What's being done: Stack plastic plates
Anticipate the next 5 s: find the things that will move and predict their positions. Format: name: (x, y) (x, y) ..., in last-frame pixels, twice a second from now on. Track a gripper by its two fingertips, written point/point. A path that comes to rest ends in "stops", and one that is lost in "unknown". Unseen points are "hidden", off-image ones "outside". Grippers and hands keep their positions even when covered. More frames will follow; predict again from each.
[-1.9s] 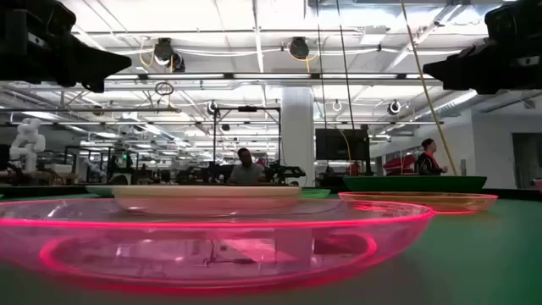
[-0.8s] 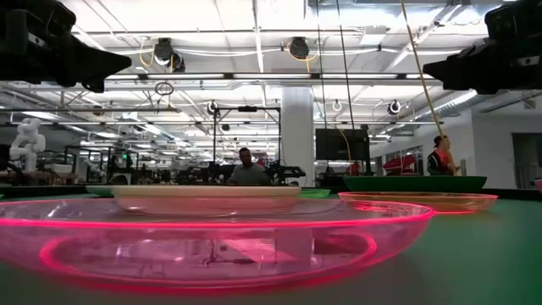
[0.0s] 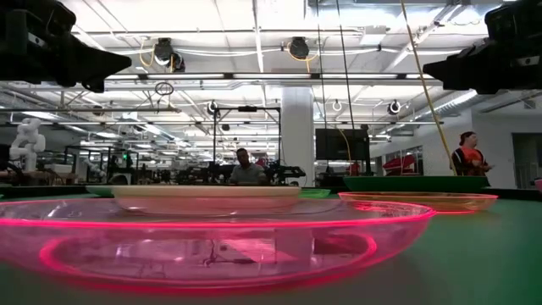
robot's left gripper: (128, 61)/(128, 61) (128, 61)/(128, 61) (128, 61)/(128, 61) (128, 61)/(128, 61) (128, 61)/(128, 61) (128, 55)/(128, 55) (128, 55)/(128, 55) (128, 64)/(128, 64) (127, 75)/(127, 75) stops
robot's right gripper: (429, 75)/(429, 75) (429, 75)/(429, 75) (429, 75)/(429, 75) (429, 75)/(429, 75) (429, 75)/(429, 75) (427, 69)/(427, 69) (409, 43)/(409, 43) (401, 115)/(401, 116) (414, 165)/(413, 161) (425, 192)/(424, 188) (420, 186)/(419, 186)

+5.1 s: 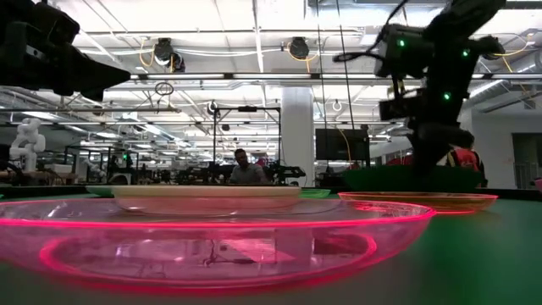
dark green plate: (412, 179) (364, 136) (307, 106) (260, 96) (217, 91) (174, 86) (162, 90) (167, 106) (171, 108) (169, 106) (165, 104)
robot's left gripper: (127, 76)/(127, 76) (127, 76)/(127, 76) (132, 78)/(132, 78) (135, 57)/(132, 52) (123, 28)/(123, 21) (133, 56)/(137, 52) (138, 64)/(140, 62) (142, 74)/(132, 74) (136, 62)/(117, 64) (115, 76)/(91, 78) (108, 93)/(104, 93)
robot's right gripper: (410, 178)/(410, 178) (366, 128)/(366, 128) (324, 104)/(324, 104) (264, 92)/(264, 91) (230, 106)/(230, 105) (204, 109)/(204, 108) (198, 106)/(198, 105) (204, 116)/(204, 115) stops

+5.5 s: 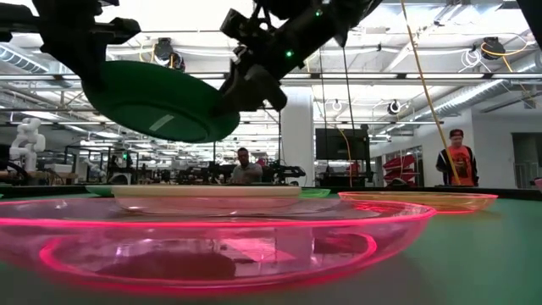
dark green plate: (161, 102) (153, 98) (151, 105) (154, 140) (157, 163) (156, 176) stops
robot's left gripper: (105, 92)/(103, 92) (119, 89)/(118, 89) (135, 103)/(135, 104) (143, 144)/(143, 144) (144, 169)/(144, 170) (146, 185)/(146, 187) (147, 182)/(145, 190) (154, 177)/(152, 186) (160, 181)/(158, 187) (167, 177)/(166, 181) (167, 168)/(165, 178)
robot's right gripper: (217, 116)/(216, 109) (277, 106)/(276, 103) (265, 107)/(264, 104) (267, 105)/(265, 102) (270, 109)/(267, 105) (271, 109)/(268, 106) stops

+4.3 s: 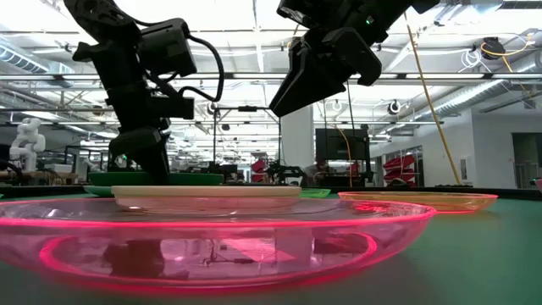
robot's left gripper: (168, 179)/(166, 183) (166, 175)/(165, 183) (176, 137)/(173, 143) (188, 83)/(177, 81) (168, 16)/outside (166, 19)/outside (169, 11)/outside (169, 11)/outside (173, 14)/outside (174, 12)/outside (174, 10)/outside
robot's right gripper: (273, 112)/(270, 108) (273, 112)/(270, 109) (292, 80)/(290, 83) (407, 30)/(392, 52) outside outside outside outside outside outside outside

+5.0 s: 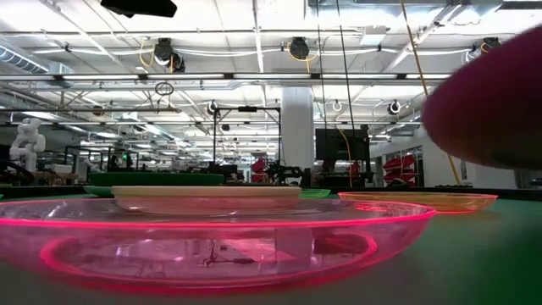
opaque magenta plate: (529, 100) (431, 79) (351, 75) (313, 70) (310, 72) (300, 71) (284, 70) (262, 87) (229, 115) (181, 108) (155, 109)
robot's left gripper: (174, 10)/outside (176, 8)/outside (190, 7)/(152, 2) (215, 11)/(179, 28) (236, 50)/(209, 75) (213, 81)/(206, 87) (215, 78)/(210, 83) (205, 96)/(200, 100) (177, 137)/(173, 140) (152, 82)/(149, 83) (126, 105)/(124, 107)
robot's right gripper: outside outside (428, 87)/(427, 87) (396, 80)/(394, 80) (391, 80)/(390, 80) (383, 78)/(376, 77) (350, 61)/(324, 51) outside outside outside outside

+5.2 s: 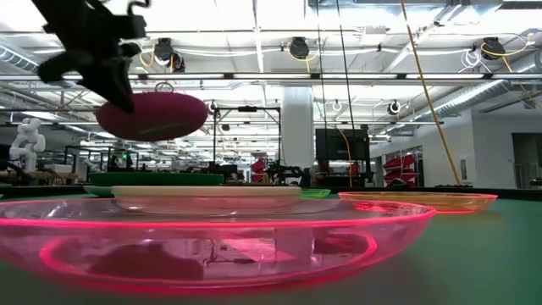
opaque magenta plate: (152, 116) (155, 144) (156, 163) (160, 165) hidden hidden hidden hidden hidden hidden hidden
robot's left gripper: (135, 111)/(133, 113) (146, 138)/(145, 139) (151, 161)/(150, 162) (160, 161)/(159, 162) (163, 158)/(162, 162) (169, 148)/(165, 151) (139, 129)/(121, 130) (114, 119)/(81, 122) (111, 156)/(75, 166) (133, 186)/(102, 199) (138, 204)/(113, 216)

